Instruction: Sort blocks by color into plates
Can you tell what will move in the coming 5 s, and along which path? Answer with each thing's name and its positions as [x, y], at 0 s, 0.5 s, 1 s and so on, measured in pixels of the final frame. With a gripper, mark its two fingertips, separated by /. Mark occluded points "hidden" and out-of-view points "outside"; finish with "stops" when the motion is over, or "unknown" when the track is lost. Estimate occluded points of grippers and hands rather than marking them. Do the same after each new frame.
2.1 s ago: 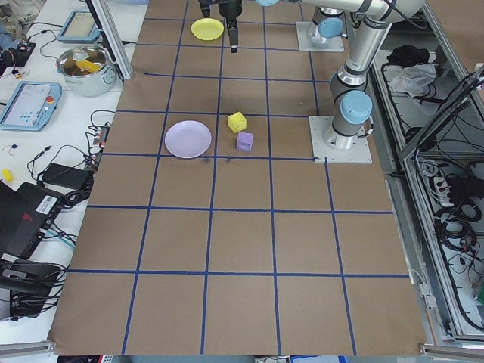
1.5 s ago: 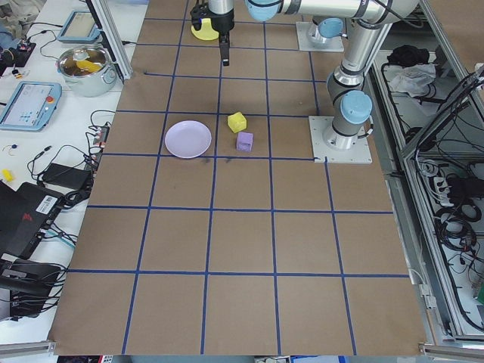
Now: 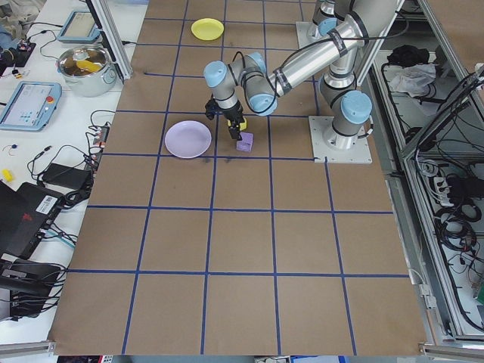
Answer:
purple block: [244, 141] [244, 141] [244, 141] [244, 141] [237, 137] [231, 133] [214, 131] [195, 130] [177, 130] [184, 134] [191, 139]
robot's left gripper: [240, 140]/[242, 124] [243, 148]/[245, 131] [246, 149]/[247, 131] [248, 147]/[249, 136] [249, 141]/[249, 141] [240, 132]/[240, 132] [204, 123]/[204, 123] [184, 126]/[185, 125] [182, 130]/[183, 127] [189, 138]/[193, 127] [193, 142]/[198, 125]

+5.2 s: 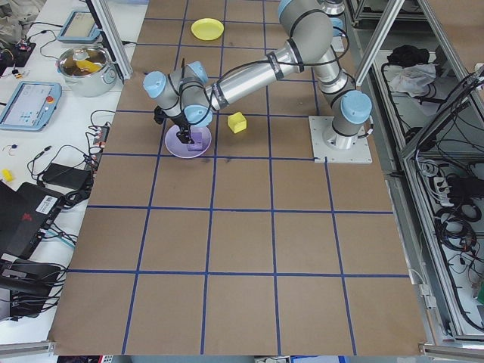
yellow block: [237, 123] [237, 123] [237, 123] [237, 123] [237, 123] [237, 123] [237, 123] [237, 124] [236, 114] [237, 98] [239, 81]
robot's left gripper: [192, 142]/[198, 125] [198, 132]/[199, 115] [232, 127]/[225, 113] [241, 124]/[233, 111] [239, 123]/[231, 110] [237, 126]/[231, 112] [240, 129]/[235, 118] [236, 126]/[236, 126] [235, 118]/[235, 118] [231, 90]/[231, 90] [237, 70]/[237, 70]

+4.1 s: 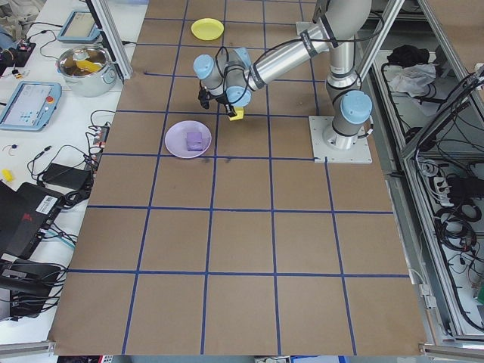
yellow block: [235, 111] [237, 94] [240, 77] [241, 65] stops
robot's left gripper: [234, 112]/[234, 112] [232, 85]/[232, 85] [239, 68]/[239, 68] [240, 69]/[241, 62] [241, 70]/[242, 57] [238, 67]/[240, 54] [221, 73]/[225, 59] [214, 86]/[218, 71] [211, 75]/[214, 61] [217, 57]/[220, 42] [218, 55]/[221, 41]
robot's right gripper: outside outside outside outside outside outside outside [229, 10]/outside [238, 26]/[237, 16] [240, 51]/[238, 40] [239, 64]/[238, 53]

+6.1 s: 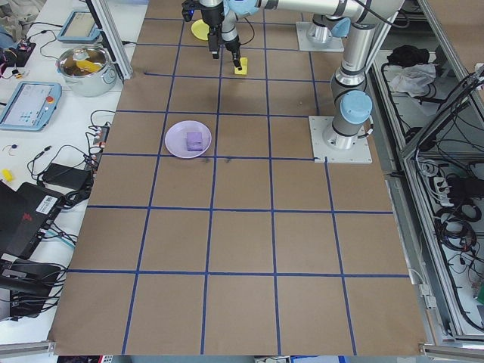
yellow block: [240, 66] [231, 54] [220, 39] [207, 17] [205, 18] [205, 26] stops
robot's right gripper: [241, 67]/[241, 67] [234, 61]/[234, 61] [215, 35]/[215, 35] [203, 12]/[203, 12] [204, 19]/[203, 10] [205, 24]/[203, 12] [205, 15]/[203, 3] [213, 4]/outside [224, 4]/outside [230, 3]/outside [235, 3]/outside

